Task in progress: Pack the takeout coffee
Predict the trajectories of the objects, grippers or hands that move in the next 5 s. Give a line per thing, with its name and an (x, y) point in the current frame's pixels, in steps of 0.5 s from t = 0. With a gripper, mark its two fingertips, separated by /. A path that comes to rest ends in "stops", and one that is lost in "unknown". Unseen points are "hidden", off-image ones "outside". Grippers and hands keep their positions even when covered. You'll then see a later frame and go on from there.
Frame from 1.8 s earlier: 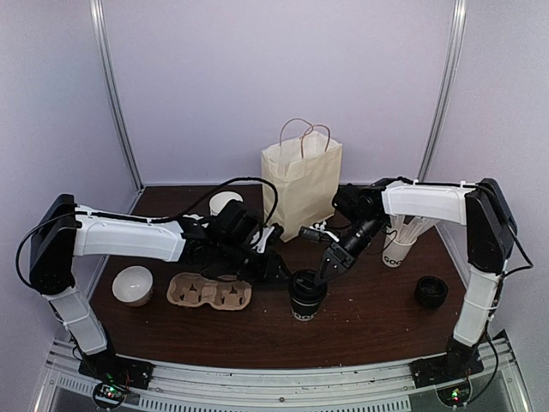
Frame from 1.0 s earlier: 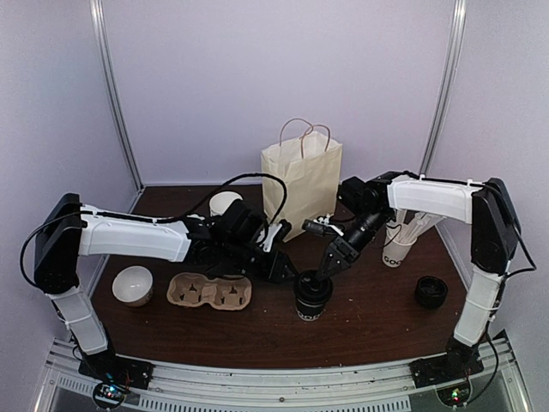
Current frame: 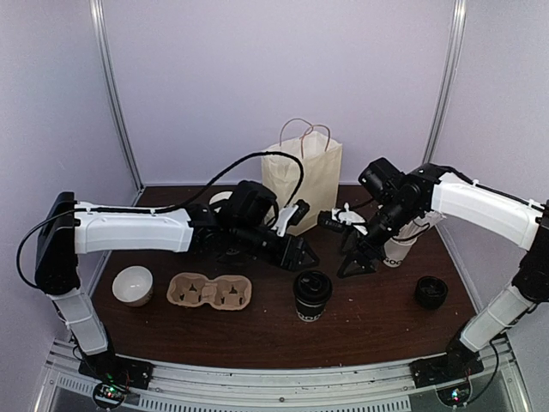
robot's left gripper: (303, 259)/(318, 263) (302, 276)/(314, 279) (304, 277)/(313, 278) (302, 279)/(311, 278) (301, 279)/(311, 279) (295, 277)/(310, 280) (273, 261)/(299, 271) (270, 286)/(285, 287) (283, 281)/(292, 280) (288, 286)/(295, 285) (289, 286)/(297, 284)
robot's right gripper: (340, 276)/(339, 255) (334, 287)/(333, 265) (328, 295)/(327, 274) (325, 298)/(325, 281) (326, 299)/(328, 284) (327, 292)/(328, 271) (337, 297)/(338, 273) (337, 299)/(337, 276) (330, 300)/(328, 276) (327, 300)/(325, 274) (325, 297)/(324, 274)

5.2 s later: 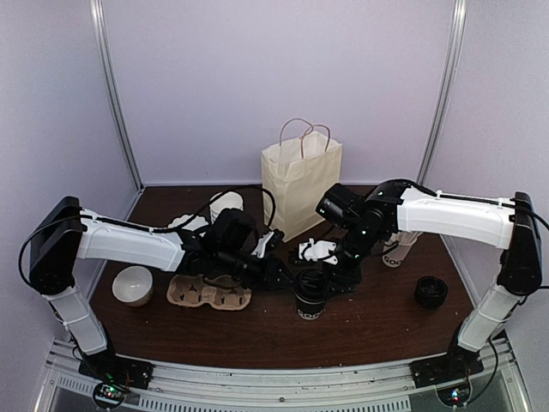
robot's left gripper: (290, 286)/(297, 284) (294, 285)/(296, 284) (293, 288)/(296, 287) (286, 284)/(295, 283) (288, 268)/(300, 270) (284, 278)/(301, 281) (280, 284)/(298, 285) (277, 271)/(294, 271) (283, 262)/(300, 264) (295, 269)/(313, 272) (300, 274)/(313, 276)
robot's right gripper: (325, 297)/(324, 274) (325, 298)/(324, 275) (324, 298)/(324, 275) (324, 297)/(325, 274) (319, 282)/(320, 255) (323, 272)/(326, 252) (322, 288)/(325, 271) (326, 292)/(329, 276) (334, 278)/(340, 267) (334, 269)/(339, 264) (330, 274)/(334, 272)

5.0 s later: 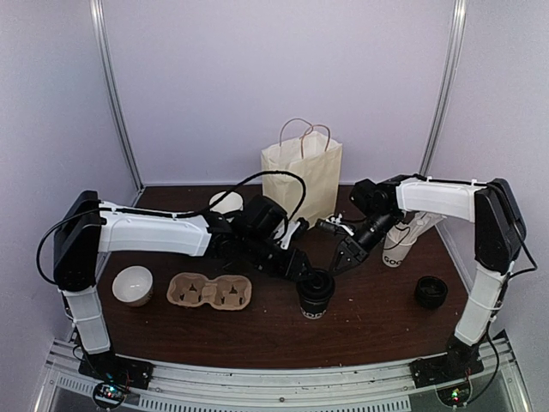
robot's left gripper: (300, 274)/(313, 276) (304, 275)/(315, 278) (302, 274)/(316, 278) (296, 255)/(314, 261) (303, 267)/(318, 273) (305, 273)/(317, 277) (306, 276)/(317, 278) (305, 275)/(315, 277) (304, 274)/(315, 276) (305, 249)/(321, 253) (286, 251)/(303, 256)
robot's right gripper: (330, 275)/(334, 273) (333, 280)/(336, 280) (334, 278)/(339, 275) (346, 274)/(349, 265) (349, 305)/(345, 293) (332, 299)/(329, 291) (331, 305)/(328, 298) (326, 300)/(325, 299) (319, 300)/(318, 299) (318, 290)/(314, 276) (334, 265)/(335, 245)

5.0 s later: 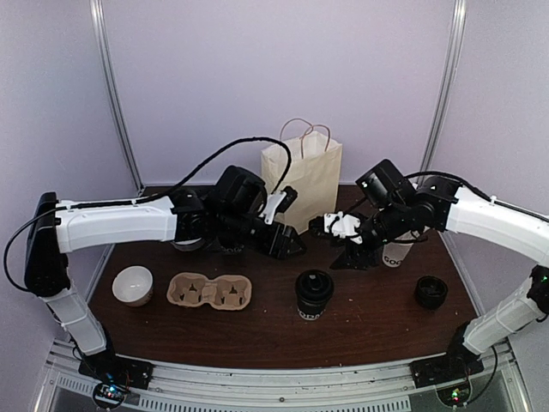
robot's left gripper: (289, 247)/(306, 252) (285, 278)/(303, 284) (288, 280)/(304, 285) (286, 269)/(301, 272) (286, 261)/(302, 265) (293, 269)/(308, 272) (295, 270)/(308, 273) (295, 270)/(308, 273) (293, 269)/(308, 272) (287, 234)/(304, 241) (186, 171)/(219, 193)
robot's right gripper: (331, 268)/(331, 248) (335, 287)/(334, 267) (337, 297)/(334, 278) (337, 315)/(332, 296) (345, 294)/(346, 278) (333, 285)/(336, 276) (329, 287)/(333, 280) (330, 289)/(335, 285) (332, 286)/(337, 280) (340, 260)/(341, 247) (403, 203)/(423, 174)

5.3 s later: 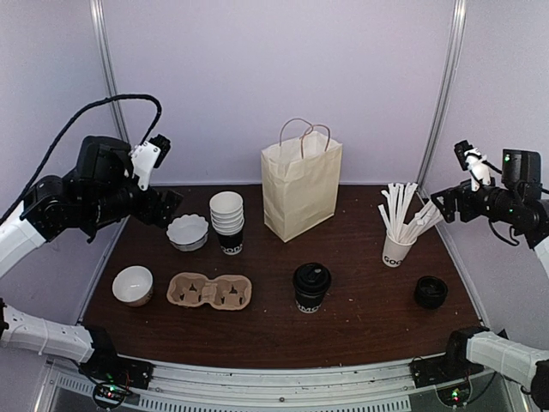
black lidded coffee cup: (311, 287) (311, 287) (311, 287) (311, 287) (311, 287) (311, 287) (313, 284) (316, 280) (347, 263) (386, 261) (400, 273)
robot's left gripper: (148, 179)/(182, 199) (236, 170)/(255, 185) (206, 187)/(230, 210) (195, 179)/(222, 200) stops
robot's right gripper: (432, 197)/(461, 185) (422, 210)/(440, 198) (350, 260)/(349, 226) (322, 284)/(316, 250) (320, 292)/(313, 260) (318, 294)/(312, 264) (317, 289)/(313, 264) (317, 286)/(315, 263) (351, 257)/(353, 233) (396, 262)/(402, 241) (413, 278)/(420, 257)

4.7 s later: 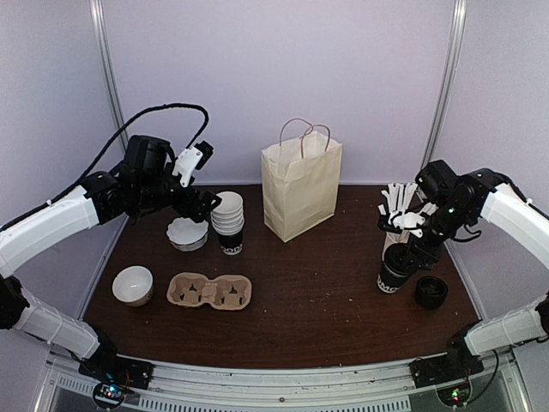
black lidded coffee cup: (395, 268) (403, 276) (407, 282) stops
robot's left gripper: (193, 181)/(220, 201) (193, 181)/(220, 202) (197, 183)/(223, 203) (223, 163)/(243, 175) (255, 148)/(275, 154) (260, 152)/(278, 153) (265, 158)/(273, 158) (268, 152)/(272, 151) (271, 145)/(288, 145) (297, 158)/(311, 162) (307, 158)/(310, 159)
robot's right gripper: (403, 268)/(409, 246) (413, 277)/(420, 257) (409, 285)/(418, 258) (406, 271)/(412, 246) (385, 261)/(389, 241) (383, 268)/(387, 247) stops

